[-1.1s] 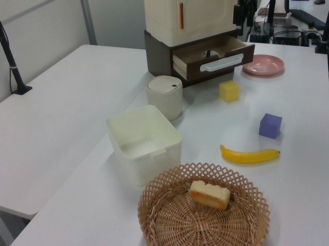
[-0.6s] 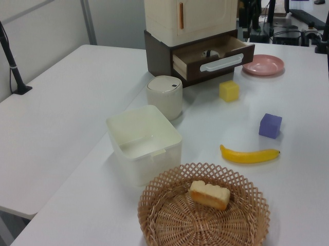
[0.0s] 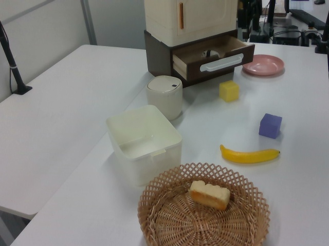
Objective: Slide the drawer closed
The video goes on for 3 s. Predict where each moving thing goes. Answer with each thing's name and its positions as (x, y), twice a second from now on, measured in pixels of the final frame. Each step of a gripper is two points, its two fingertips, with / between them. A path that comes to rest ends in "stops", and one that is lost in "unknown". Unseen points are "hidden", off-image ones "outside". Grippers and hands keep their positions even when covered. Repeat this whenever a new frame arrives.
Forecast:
brown drawer with white handle: (213, 58) (213, 58) (213, 58) (212, 57) (205, 53) (202, 50) (202, 50)
gripper: (256, 30)/(246, 38) (249, 48)/(243, 51) (233, 80)/(229, 82) (222, 73)/(218, 74) (217, 60)/(213, 61) (214, 52)/(210, 53) (219, 51)/(212, 53)

